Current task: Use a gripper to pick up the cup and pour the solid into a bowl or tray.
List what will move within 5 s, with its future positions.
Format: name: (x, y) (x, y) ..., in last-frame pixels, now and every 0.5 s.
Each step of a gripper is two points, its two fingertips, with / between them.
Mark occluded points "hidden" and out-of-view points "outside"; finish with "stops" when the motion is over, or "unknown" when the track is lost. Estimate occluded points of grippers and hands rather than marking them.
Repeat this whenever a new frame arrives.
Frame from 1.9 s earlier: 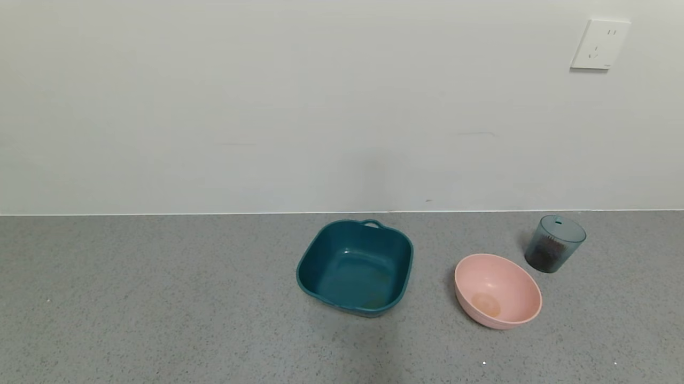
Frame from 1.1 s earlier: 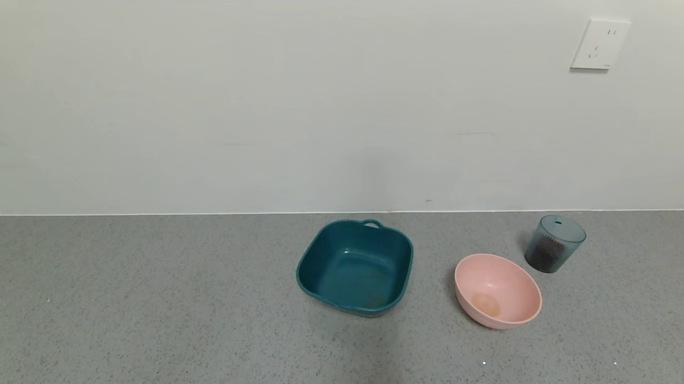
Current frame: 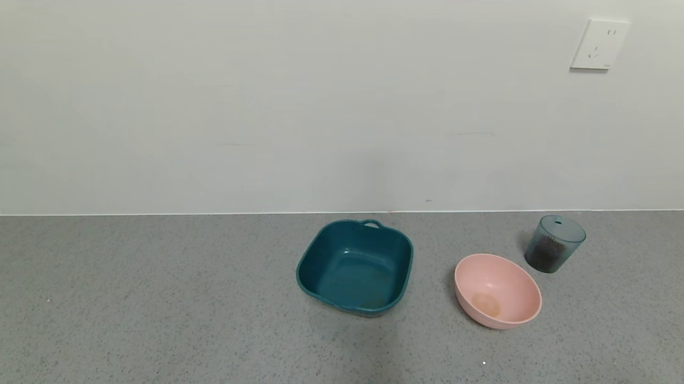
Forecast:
robot's right gripper: outside outside (607, 263)/(672, 265) (574, 272)/(631, 275) (555, 271)/(605, 275) (545, 264)/(591, 269) (536, 258)/(580, 263) (534, 246)/(576, 251) (529, 241)/(570, 246) (528, 239)/(569, 244) (531, 241)/(564, 244)

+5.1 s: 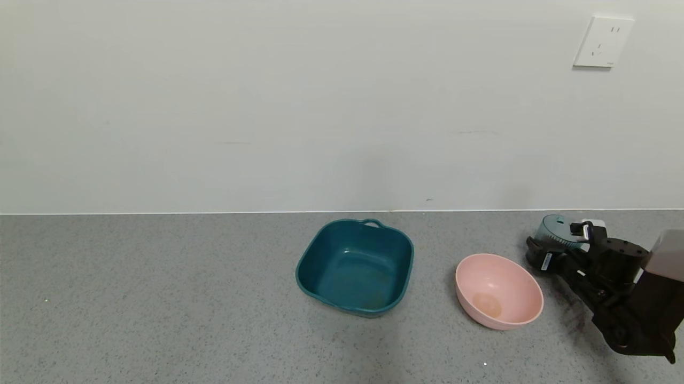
translucent blue cup: (556, 243) (556, 243) (560, 226) (564, 207) (557, 186) (527, 184) (498, 183) (471, 189) (448, 198) (432, 205) (423, 206)
brown coffee beans: (548, 254) (548, 254) (552, 238) (557, 221) (550, 202) (522, 200) (498, 199) (477, 203) (457, 210) (443, 214) (433, 215)
robot's right gripper: (531, 241)/(564, 244) (532, 241)/(565, 244) (535, 235)/(569, 238) (543, 213)/(578, 216) (529, 186)/(566, 185) (501, 183)/(537, 176) (471, 194)/(505, 178) (453, 201)/(483, 180) (436, 214)/(462, 188) (424, 221)/(446, 192) (421, 222)/(437, 190)

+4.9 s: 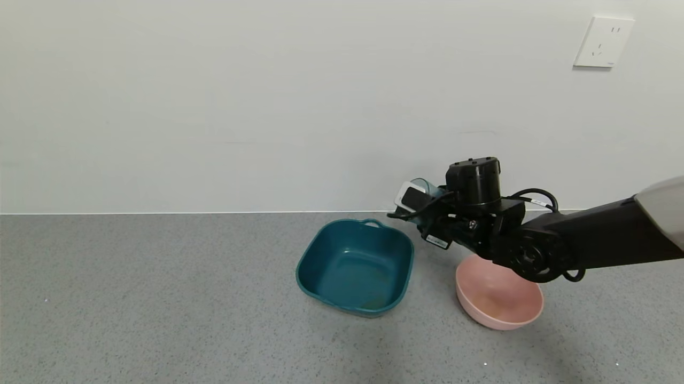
translucent blue cup: (425, 205) (417, 208) (412, 211) (408, 213) (406, 214) (402, 214) stops
brown coffee beans: (435, 214) (426, 217) (420, 219) (415, 221) (411, 223) (405, 226) (390, 242) (377, 258) (372, 267) (370, 271) (368, 275)
robot's right gripper: (422, 222)/(440, 190) (419, 222)/(431, 188) (418, 218)/(424, 184) (417, 222)/(418, 188) (416, 222)/(414, 188) (414, 220)/(409, 187) (412, 224)/(404, 192) (412, 227)/(403, 195) stops

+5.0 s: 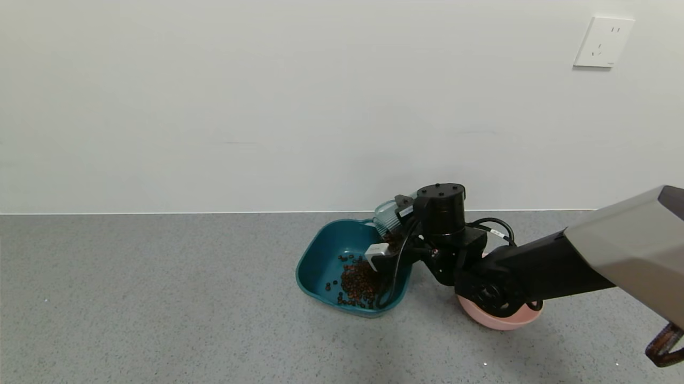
translucent blue cup: (401, 219) (401, 218) (402, 221) (404, 217) (426, 204) (449, 191) (471, 185) (492, 185) (514, 185) (532, 190) (536, 201)
robot's right gripper: (414, 227)/(399, 198) (413, 226)/(402, 195) (413, 230)/(405, 198) (410, 227)/(412, 192) (413, 214)/(426, 179) (431, 200)/(455, 169) (444, 203)/(477, 184) (467, 193)/(505, 188) (486, 188)/(525, 186) (509, 190)/(547, 190) (513, 202)/(549, 203)

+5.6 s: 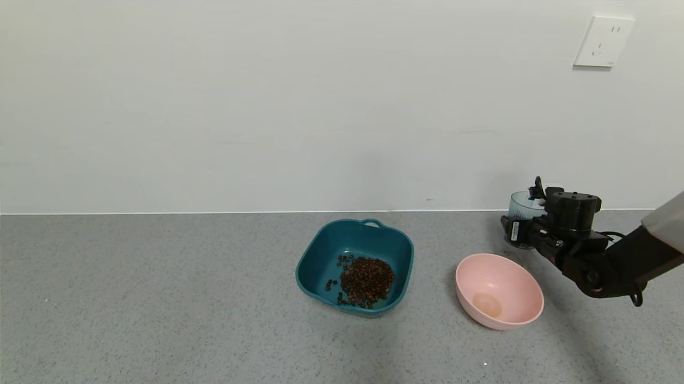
robot's right gripper: (507, 218)/(540, 220) (502, 222)/(534, 225) (498, 222)/(530, 224) (495, 222)/(532, 225) (497, 222)/(536, 224) (504, 218)/(547, 219) (525, 211)/(574, 211) (572, 222)/(634, 219) (639, 264)/outside outside outside

